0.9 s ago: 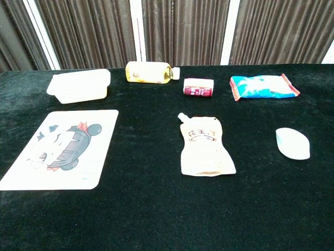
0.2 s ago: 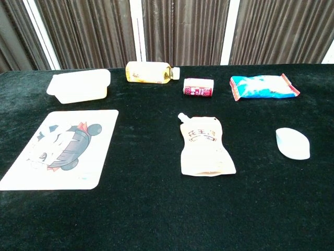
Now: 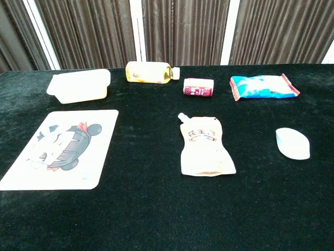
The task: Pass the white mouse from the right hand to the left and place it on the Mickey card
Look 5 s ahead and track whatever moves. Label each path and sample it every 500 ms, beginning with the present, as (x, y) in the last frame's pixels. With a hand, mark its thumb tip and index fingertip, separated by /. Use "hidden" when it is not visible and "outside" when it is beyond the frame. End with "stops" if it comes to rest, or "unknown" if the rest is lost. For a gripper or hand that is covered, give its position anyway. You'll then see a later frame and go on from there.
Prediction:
white computer mouse: (293, 143) (293, 143) (293, 143) (284, 141) (270, 128) (218, 136) (173, 171) (171, 178) (169, 180) stops
right robot hand: outside (333, 152)/(290, 128) (320, 153)/(266, 130) (300, 151)/(265, 134) (286, 136)/(251, 126) (236, 140)/(199, 138) (194, 172)/(151, 178) (211, 158)/(159, 165) (288, 88)/(247, 75) outside outside
left robot hand: outside outside outside outside outside outside outside outside outside (21, 143)/(72, 73) (114, 187)/(176, 152)

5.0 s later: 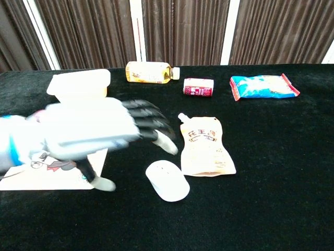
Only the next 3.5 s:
white computer mouse: (168, 181) (168, 181) (168, 179) (165, 175) (134, 154) (73, 141) (45, 146) (47, 152)
left robot hand: (114, 187)/(176, 152) (154, 200)/(208, 180) (159, 198)/(203, 182) (152, 191)/(187, 177) (122, 167)/(155, 157) (59, 146)/(92, 144) (26, 144)/(72, 149) (23, 146)/(82, 155)

